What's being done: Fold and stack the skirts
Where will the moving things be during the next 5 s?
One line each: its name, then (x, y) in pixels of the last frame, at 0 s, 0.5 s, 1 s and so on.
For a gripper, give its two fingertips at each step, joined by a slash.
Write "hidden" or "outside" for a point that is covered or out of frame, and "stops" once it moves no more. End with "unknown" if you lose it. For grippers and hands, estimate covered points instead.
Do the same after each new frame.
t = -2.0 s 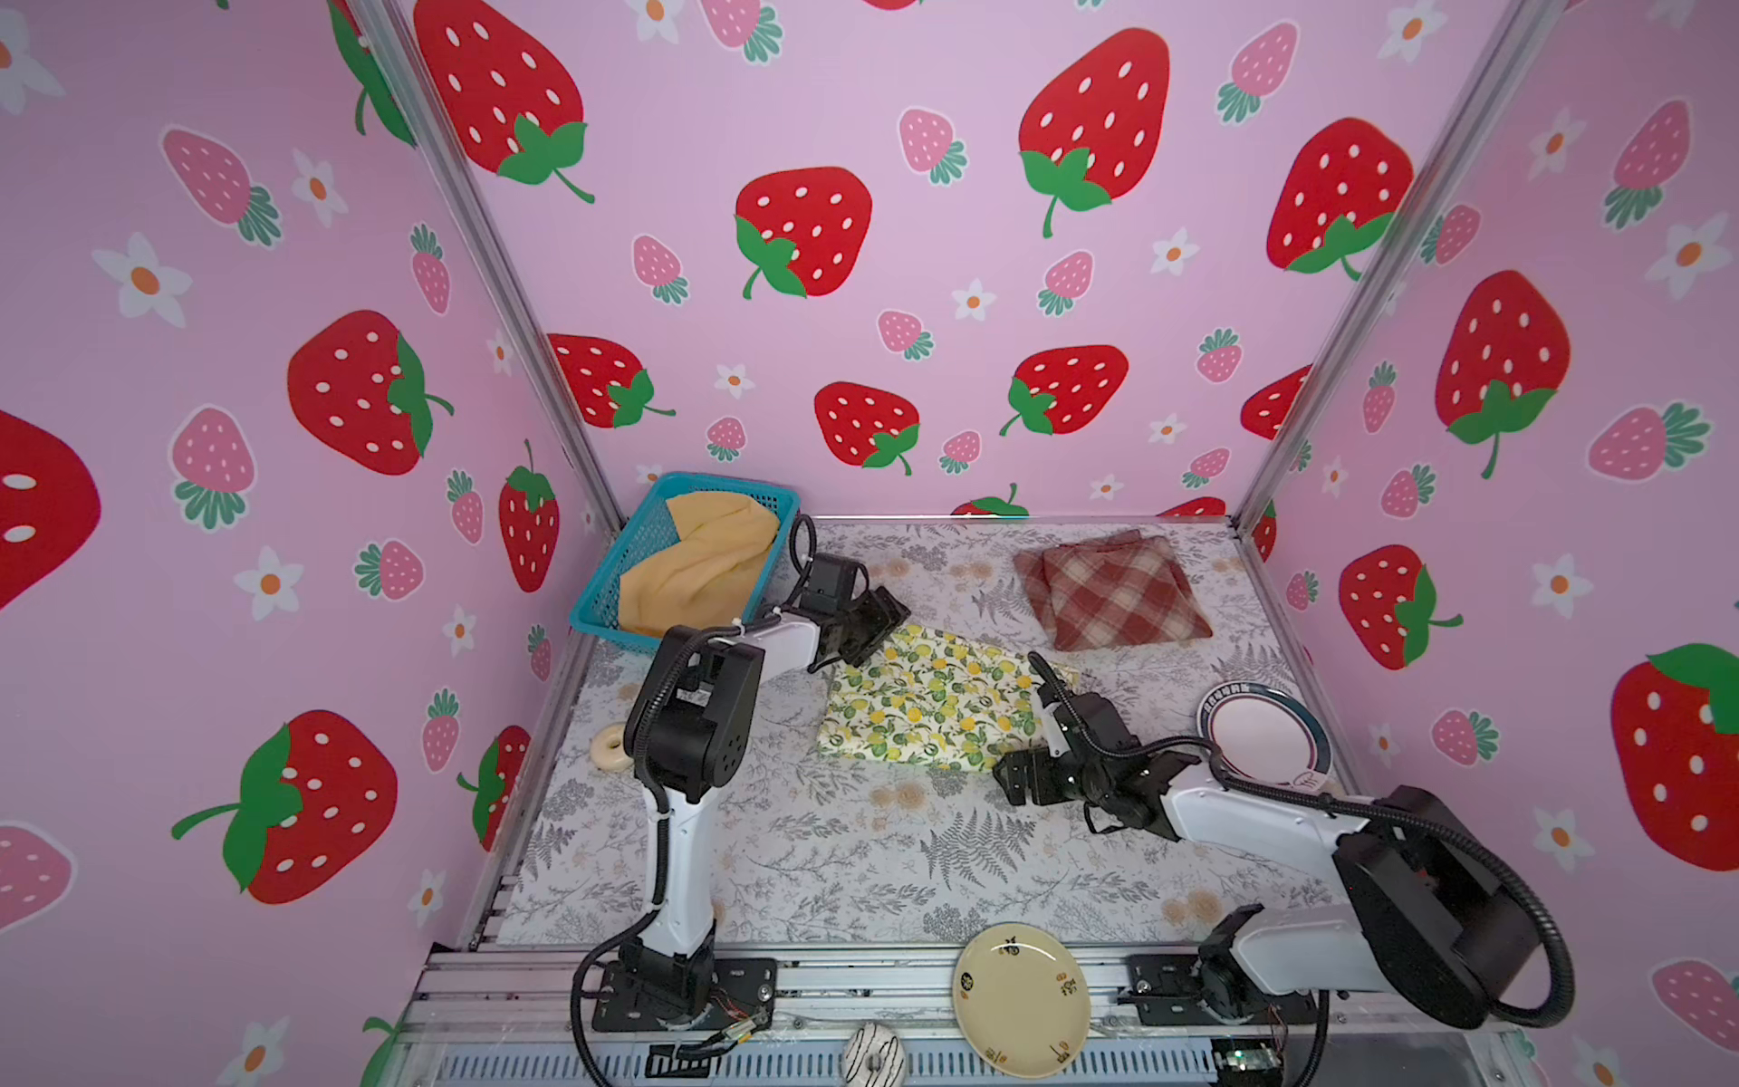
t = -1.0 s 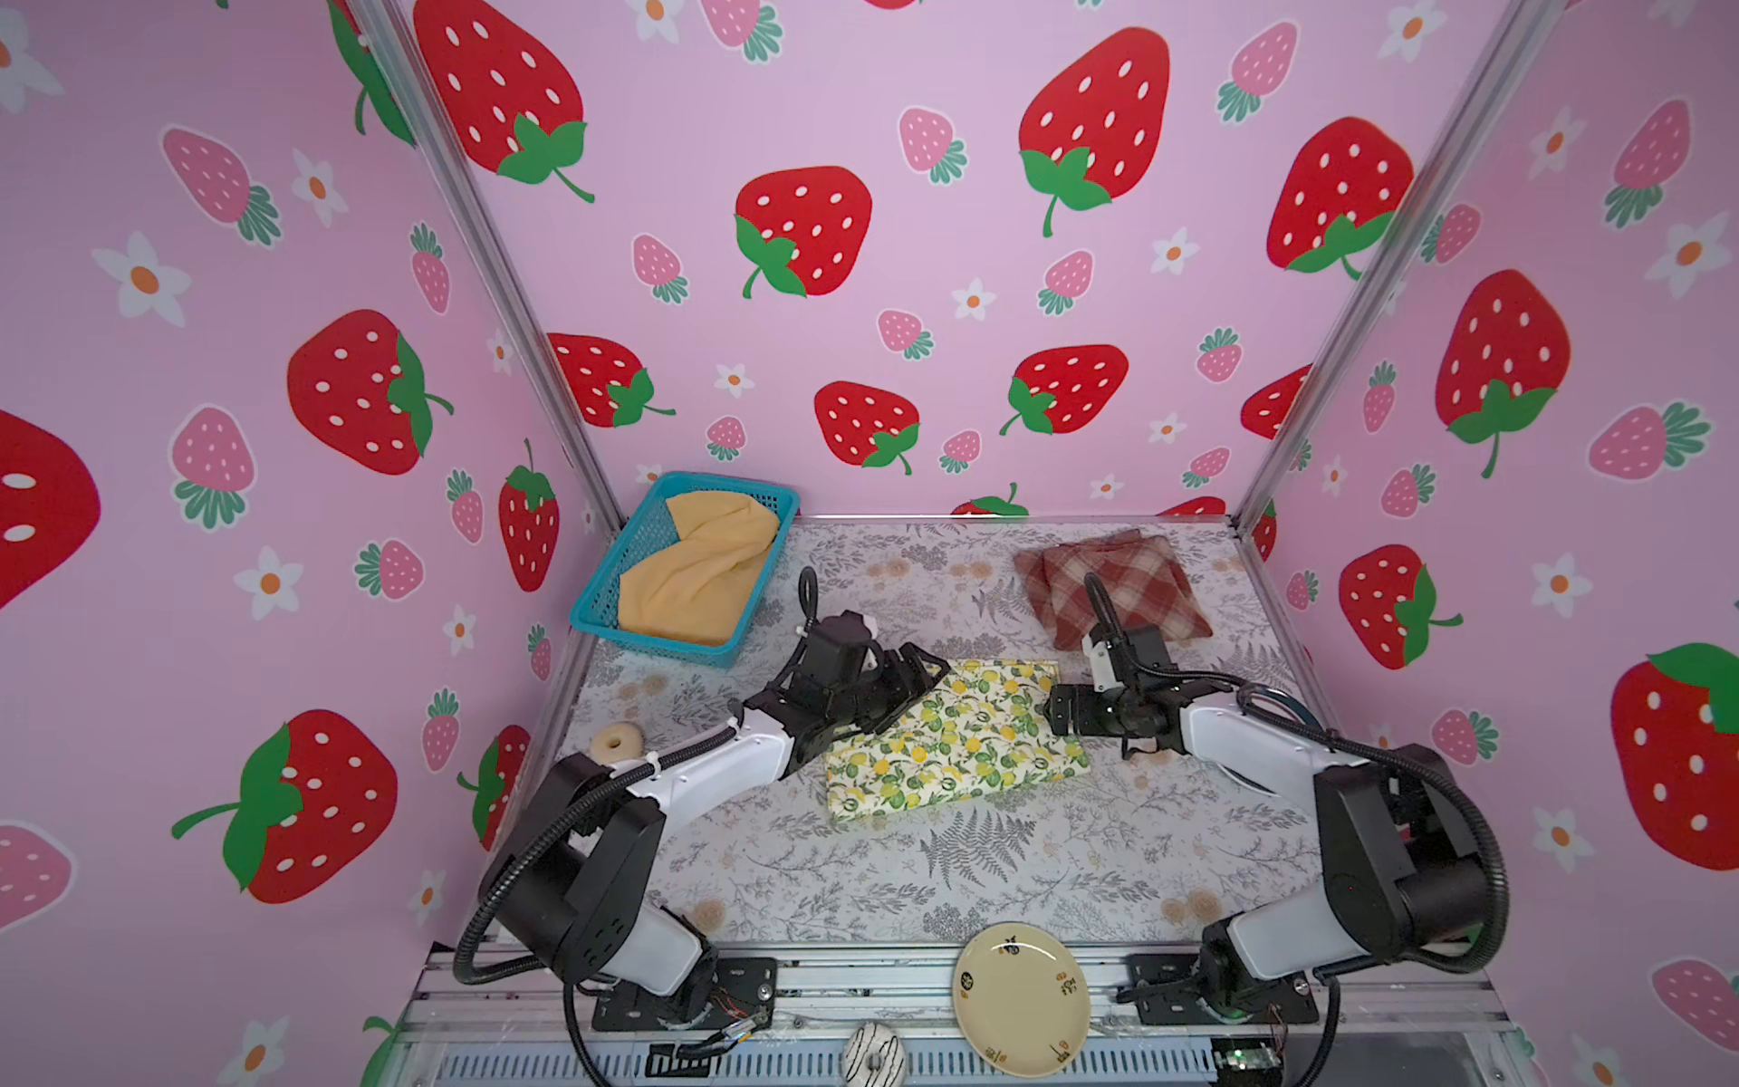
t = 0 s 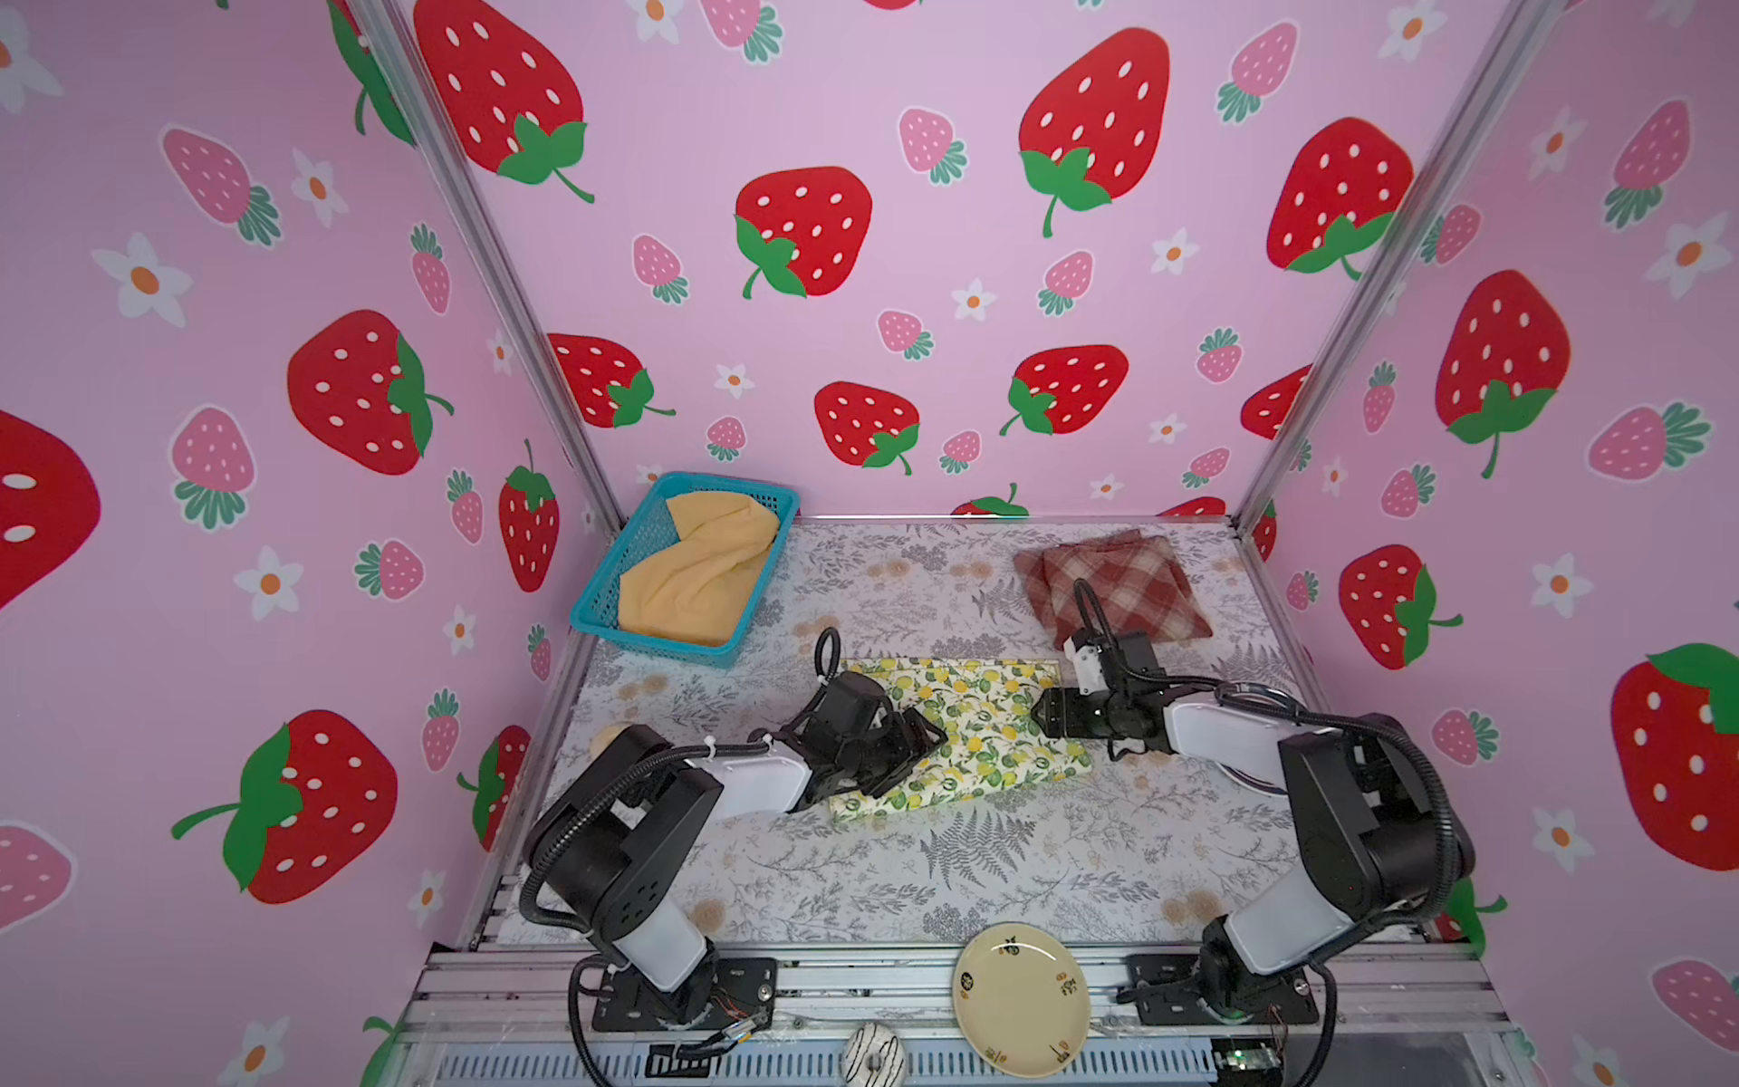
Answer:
lemon print skirt: (948, 731) (948, 731) (971, 729) (991, 717) (999, 711) (1004, 705) (1011, 698) (1004, 703) (993, 704) (977, 698) (965, 696)
robot's left gripper: (913, 763)/(944, 737) (915, 762)/(946, 737) (919, 754)/(952, 731) (1008, 745)/(1043, 728) (1036, 761)/(1071, 745) (1048, 748)/(1081, 731) (974, 714)/(1009, 700) (915, 721)/(952, 707) (921, 715)/(957, 703) stops
robot's right gripper: (1032, 708)/(1072, 713) (1042, 711)/(1055, 713) (1058, 711)/(1060, 712) (1079, 686)/(1081, 686) (1081, 674)/(1084, 674) (1077, 668)/(1079, 668) (1078, 650)/(1080, 650) (1070, 652)/(1072, 652) (1028, 658)/(1030, 658) (986, 659)/(988, 660) (965, 669)/(967, 670)

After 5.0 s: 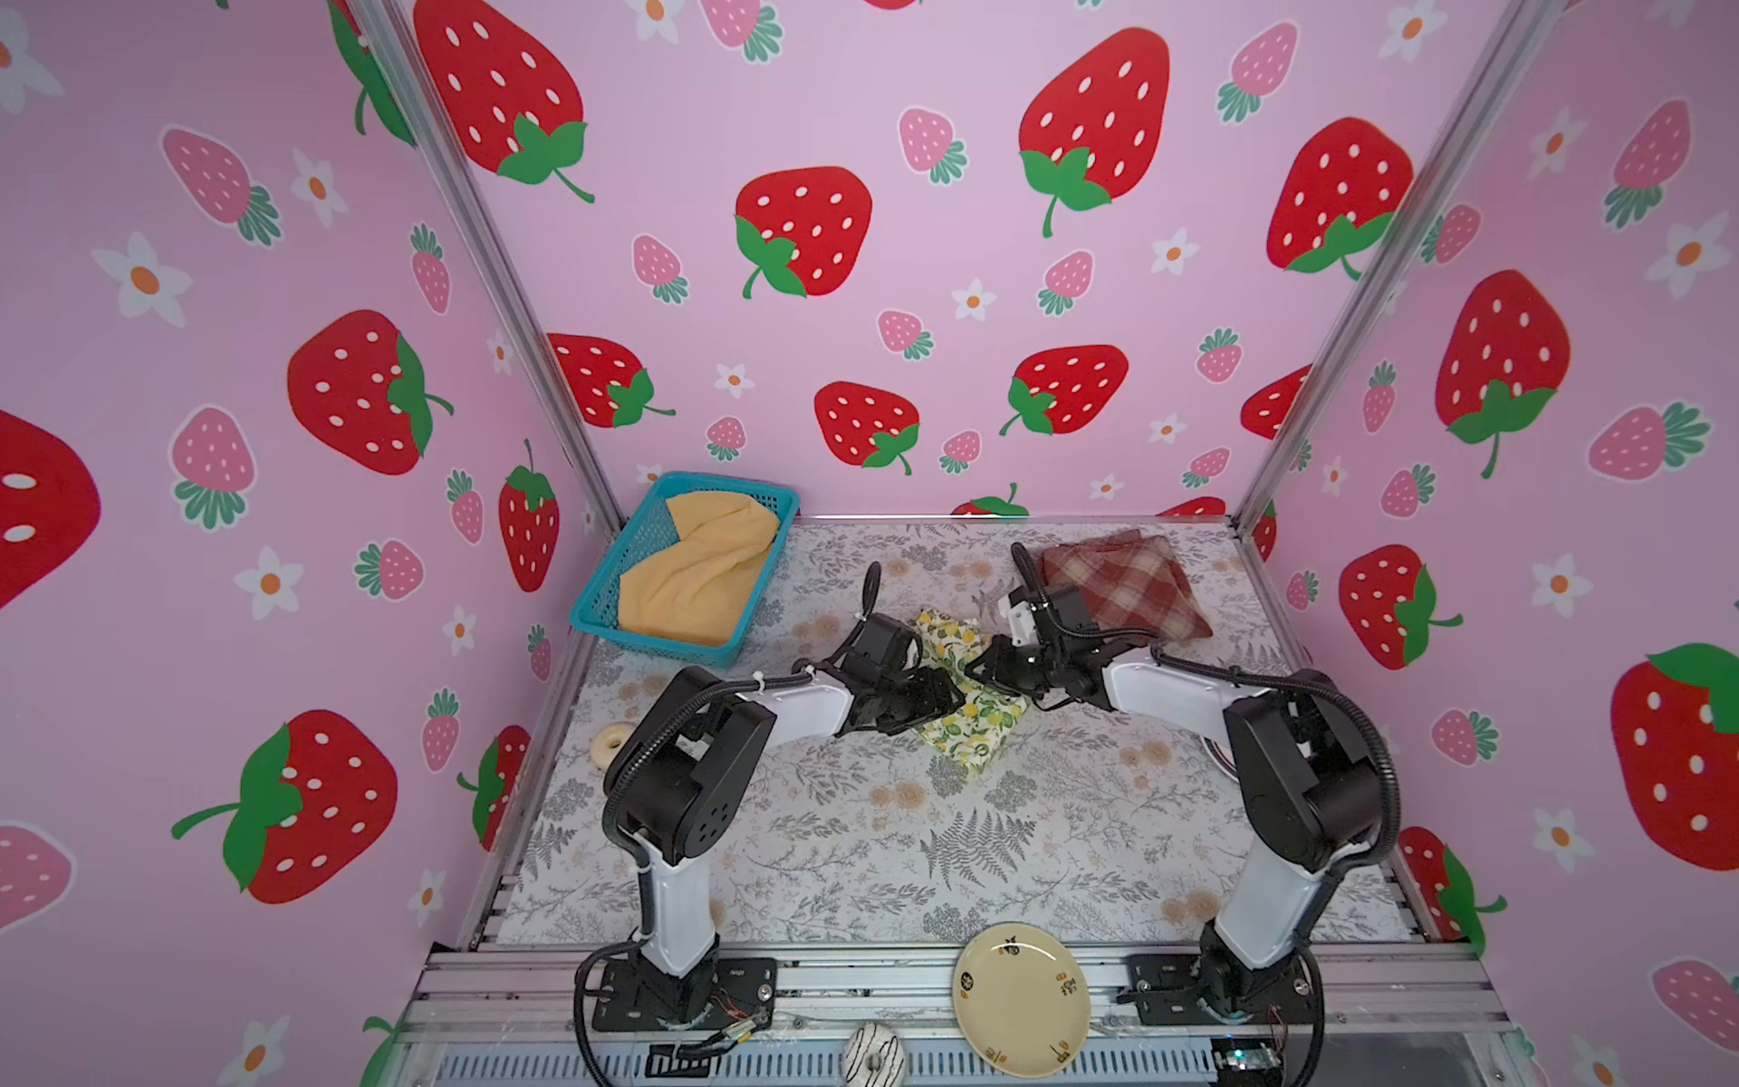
robot's left gripper: (928, 710)/(963, 698) (929, 710)/(963, 698) (929, 711)/(962, 700) (928, 713)/(960, 701) (921, 710)/(953, 697) (913, 676)/(943, 661) (914, 662)/(944, 646) (882, 656)/(913, 635) (903, 692)/(933, 669) (909, 701)/(938, 679) (908, 715)/(938, 692)
robot's right gripper: (965, 669)/(967, 670) (948, 675)/(961, 685) (914, 627)/(934, 647) (968, 612)/(1007, 634) (974, 663)/(1013, 683) (946, 727)/(984, 741) (891, 734)/(935, 739) (969, 659)/(1013, 664) (973, 676)/(1015, 684) (983, 699)/(1025, 709) (985, 701)/(1026, 710)

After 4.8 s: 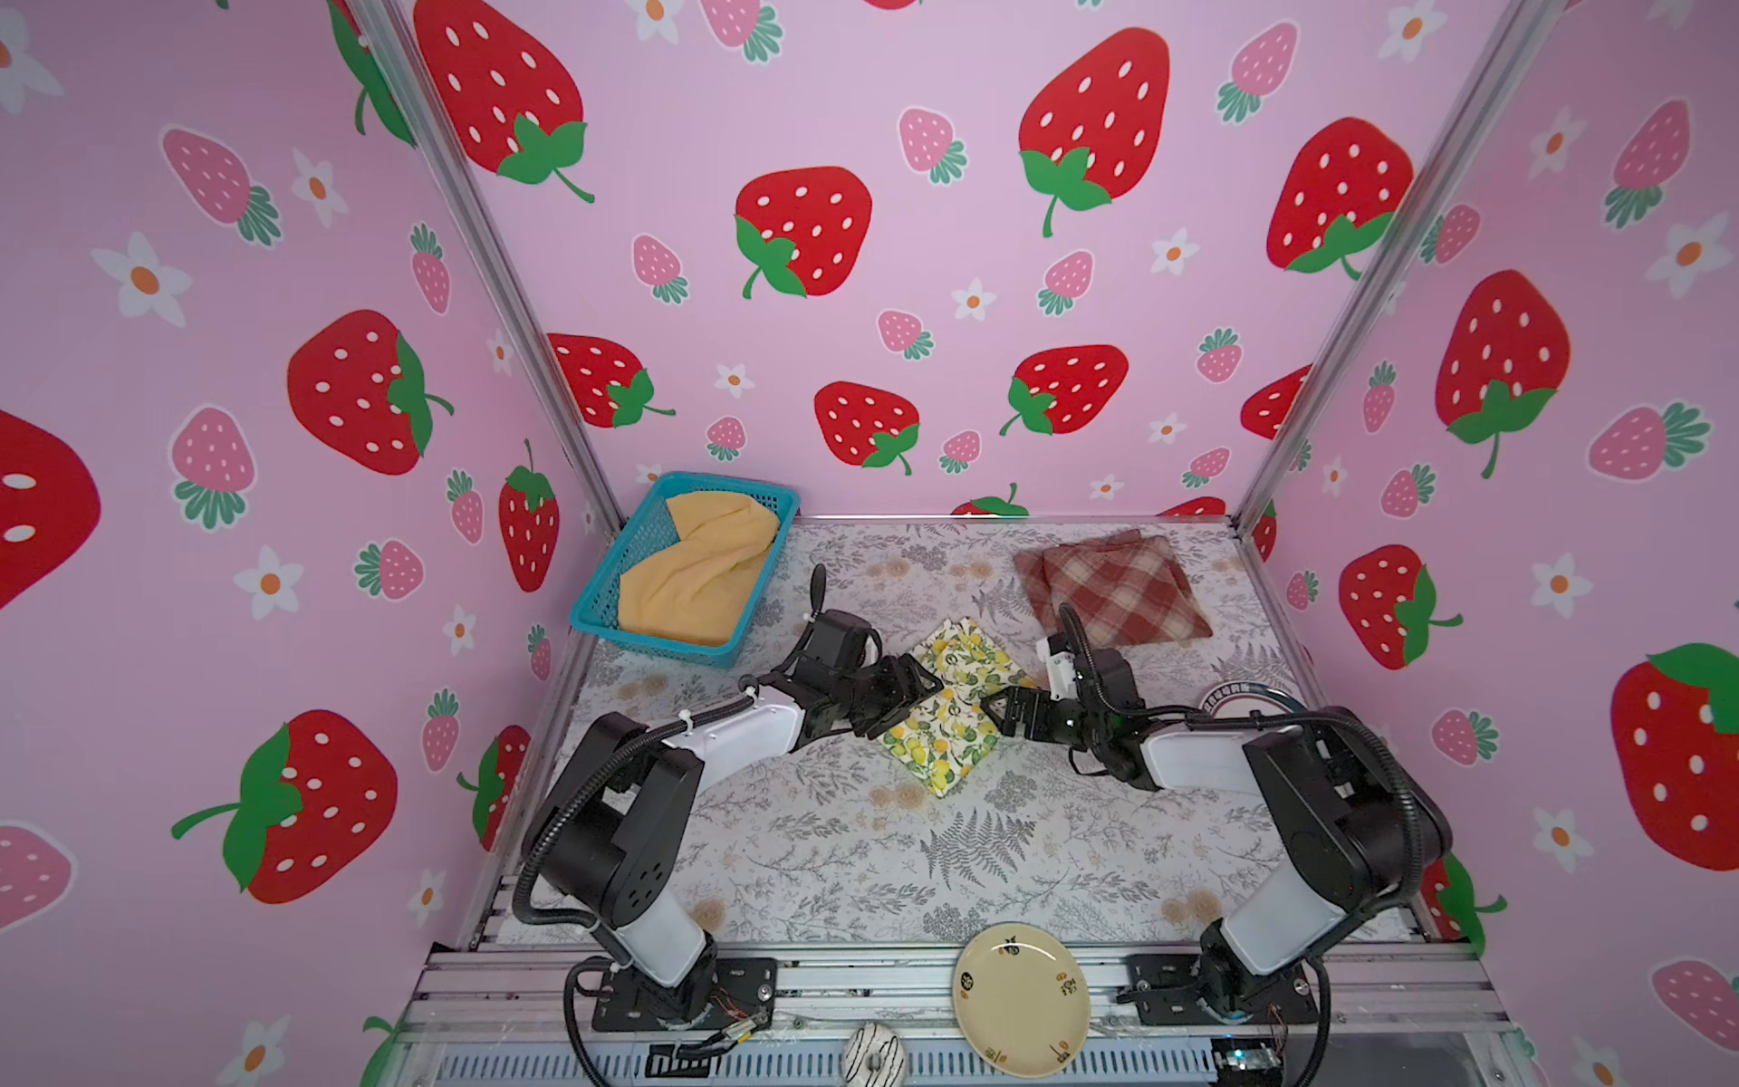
lemon print skirt: (948, 707) (948, 707) (948, 707) (946, 704) (944, 701) (943, 698) (943, 698) (943, 698) (946, 692) (959, 678) (1010, 646)
robot's left gripper: (910, 707)/(940, 684) (906, 716)/(936, 696) (908, 708)/(938, 689) (908, 687)/(936, 668) (908, 675)/(936, 656) (896, 693)/(925, 674) (896, 705)/(923, 686) (896, 704)/(924, 685) (898, 702)/(925, 683) (887, 692)/(915, 673) (870, 677)/(899, 657)
robot's right gripper: (984, 699)/(1025, 709) (990, 693)/(1032, 701) (973, 679)/(1014, 687) (966, 703)/(1009, 710) (949, 719)/(996, 722) (983, 695)/(1037, 698) (986, 695)/(1041, 698) (971, 685)/(1015, 688) (983, 694)/(989, 694) (992, 651)/(993, 651) (1034, 565)/(1035, 565)

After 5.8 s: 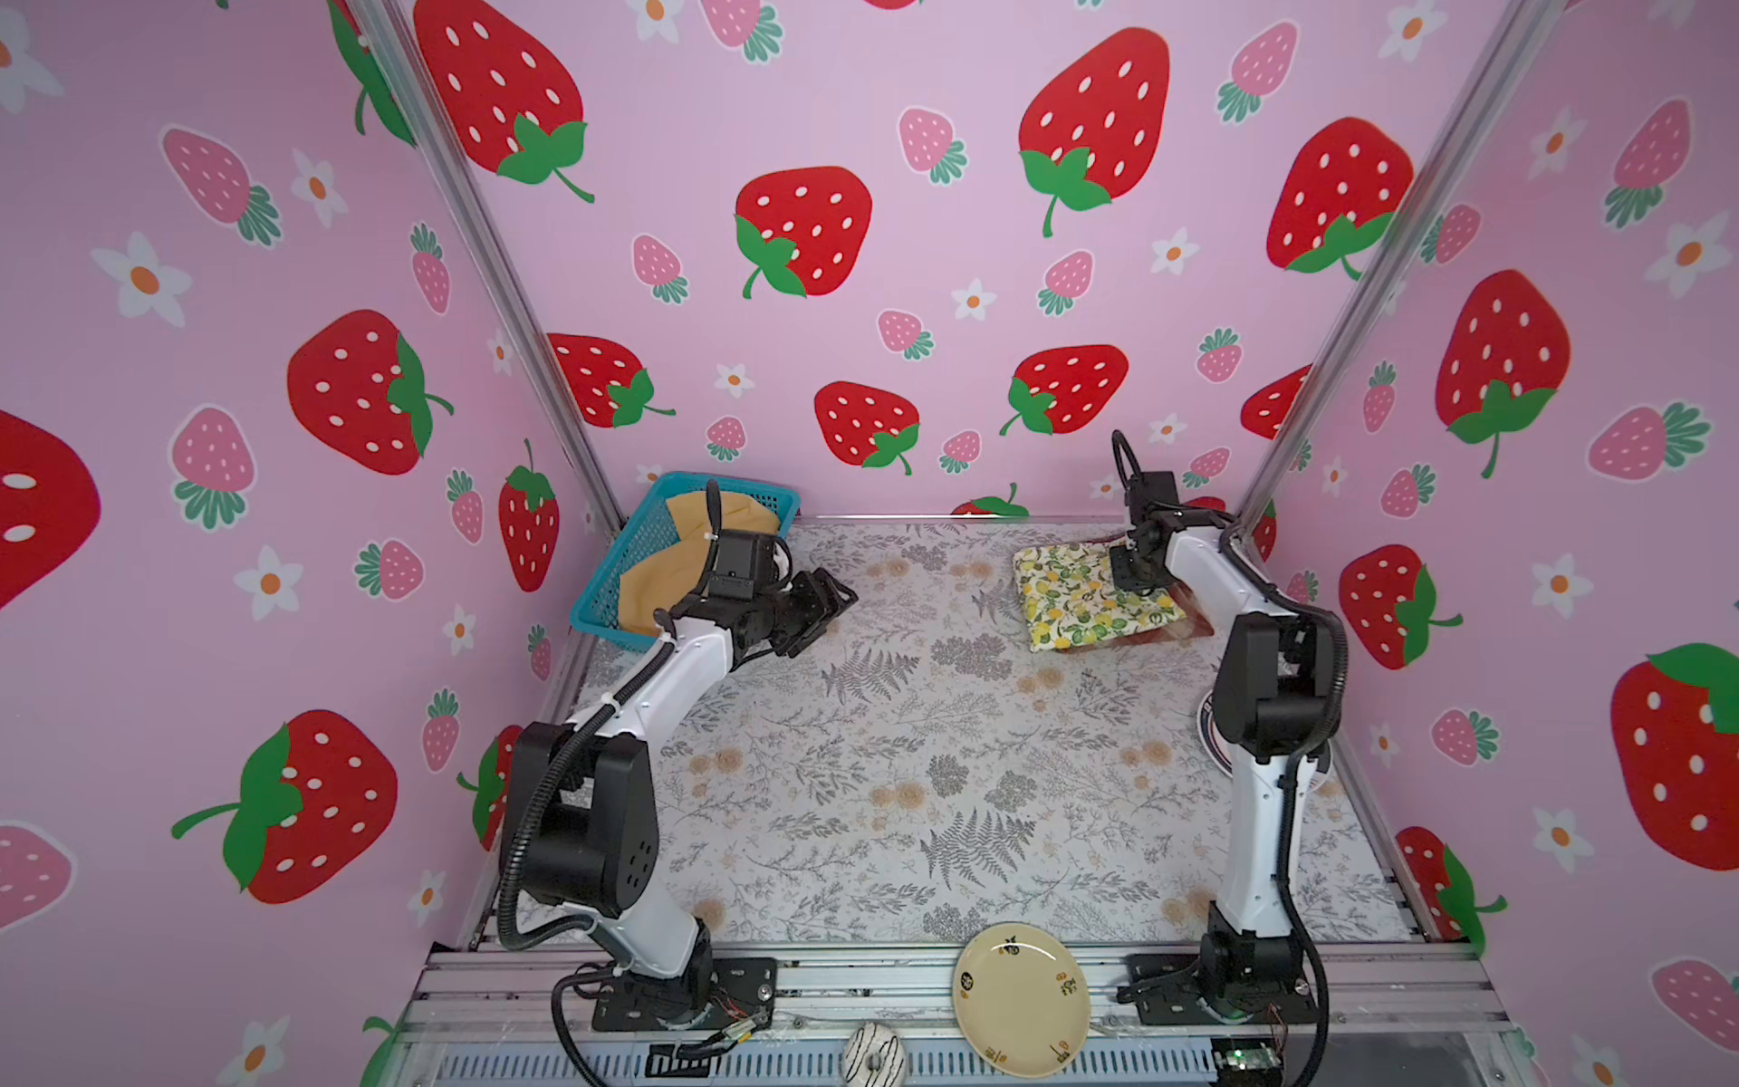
plain orange skirt: (698, 568) (698, 568) (698, 568) (698, 568) (700, 568) (706, 570) (771, 604) (875, 659) (978, 715) stops
robot's left gripper: (825, 623)/(854, 597) (755, 574)/(792, 542) (673, 555)/(721, 518) (656, 599)/(701, 565) (692, 598)/(692, 597) (695, 538)/(695, 537) (810, 521)/(811, 521) (977, 669)/(978, 669) (1028, 707)/(1045, 704) (911, 607)/(935, 600) (920, 615)/(946, 609)
robot's right gripper: (1136, 568)/(1149, 567) (1152, 566)/(1199, 572) (1122, 523)/(1186, 534) (1073, 545)/(1136, 552) (1047, 570)/(1110, 573) (1043, 584)/(1104, 588) (1046, 578)/(1107, 583) (1089, 591)/(1155, 601) (1102, 609)/(1169, 618) (1053, 680)/(1112, 684) (1048, 694)/(1105, 699)

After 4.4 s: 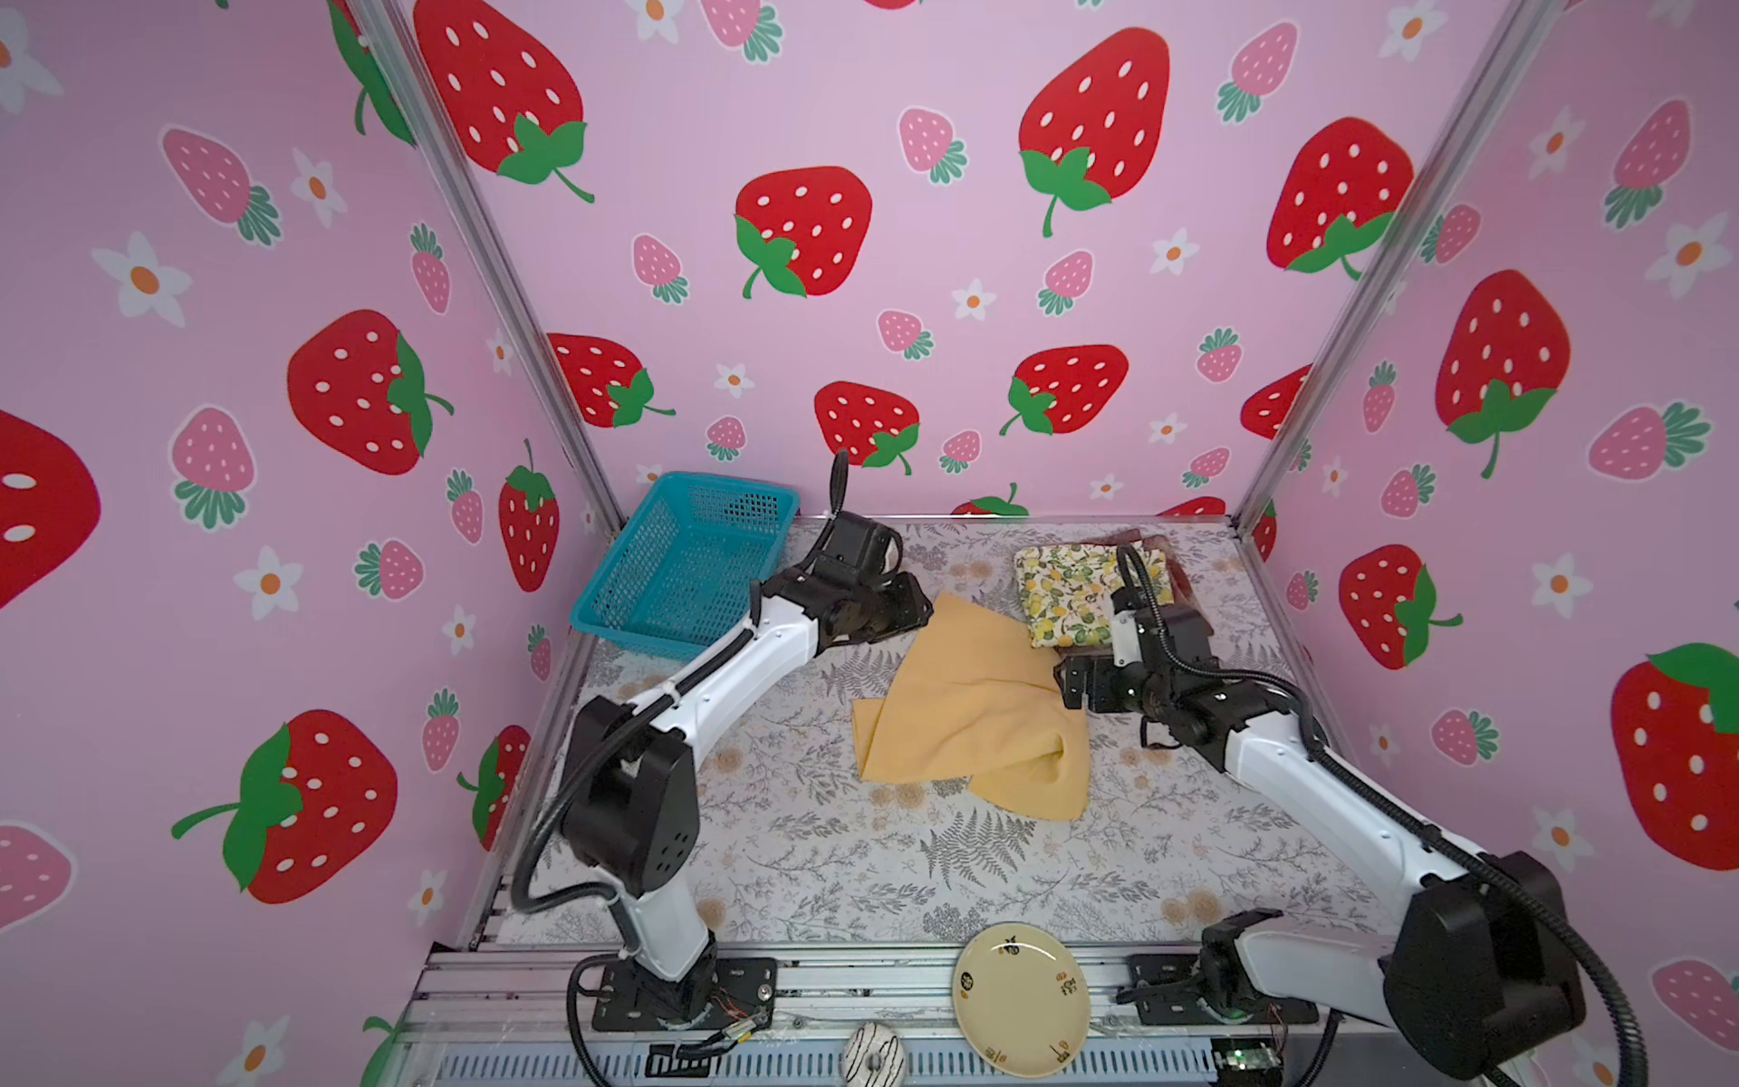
plain orange skirt: (978, 715) (978, 715) (978, 717) (974, 723) (956, 713) (938, 721) (927, 760) (909, 770) (918, 758) (935, 740) (951, 723)
robot's left gripper: (909, 618)/(933, 610) (918, 620)/(944, 615) (928, 609)/(953, 603) (940, 618)/(941, 618) (883, 569)/(883, 569) (878, 616)/(879, 616) (780, 814)/(781, 814) (784, 829)/(784, 829) (795, 799)/(795, 798) (856, 545)/(856, 545) (818, 687)/(818, 687)
robot's right gripper: (1058, 665)/(1118, 669) (1049, 693)/(1106, 699) (1045, 692)/(1101, 698) (1045, 703)/(1101, 709) (1034, 718)/(1085, 724) (999, 676)/(1039, 678) (989, 672)/(1027, 672) (944, 723)/(977, 714) (948, 749)/(957, 745) (971, 599)/(974, 598) (945, 794)/(984, 763)

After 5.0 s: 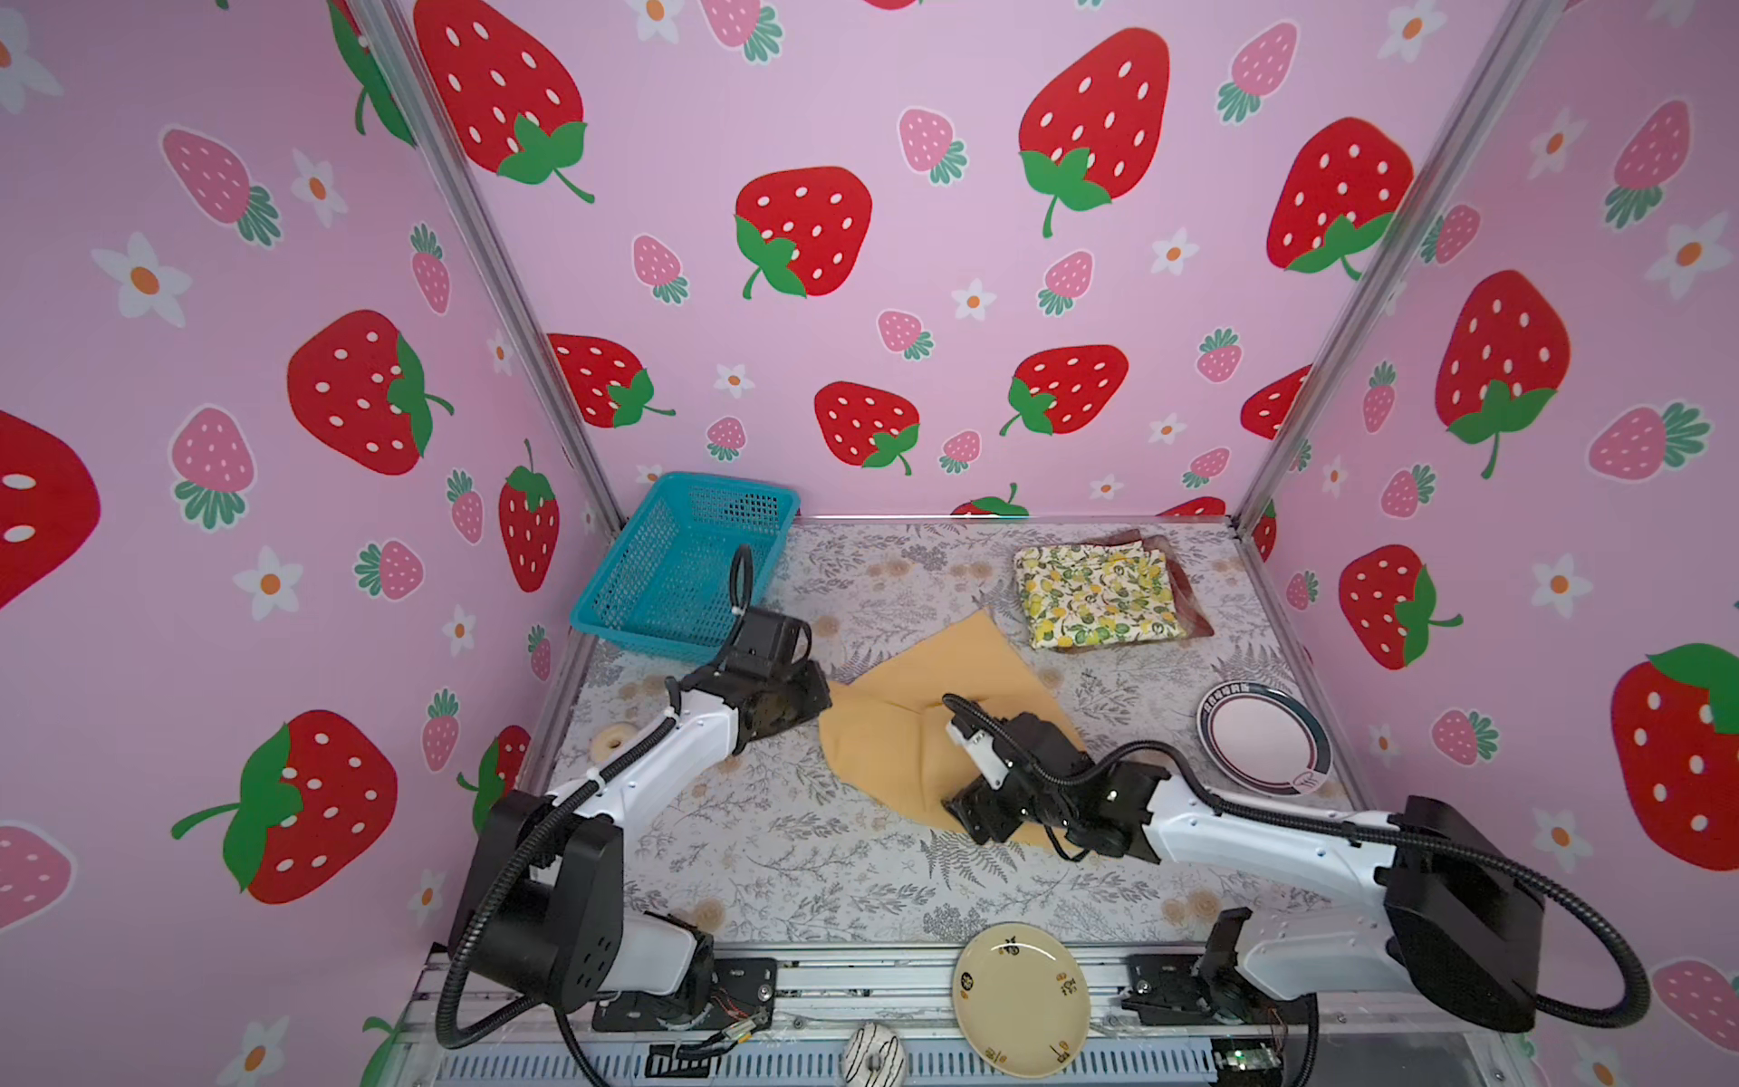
plain orange skirt: (951, 723) (954, 758) (959, 758) (959, 758) (959, 735) (957, 665) (959, 571) (921, 628) (924, 715) (917, 727) (899, 745)
robot's left gripper: (817, 688)/(818, 687) (792, 752)/(793, 752) (800, 738)/(801, 738) (800, 738)/(801, 738) (797, 737)/(798, 737) (804, 634)/(804, 633) (830, 489)/(831, 488) (764, 605)/(764, 604) (756, 719)/(756, 718) (742, 776)/(743, 776) (697, 809)/(713, 772)
robot's right gripper: (945, 794)/(984, 763) (944, 749)/(998, 723) (946, 730)/(983, 714) (951, 729)/(987, 716) (965, 718)/(969, 717) (989, 638)/(989, 638) (1027, 496)/(1027, 496) (1051, 617)/(1051, 617) (1042, 781)/(1042, 781) (1023, 816)/(1023, 816) (1003, 862)/(1004, 862)

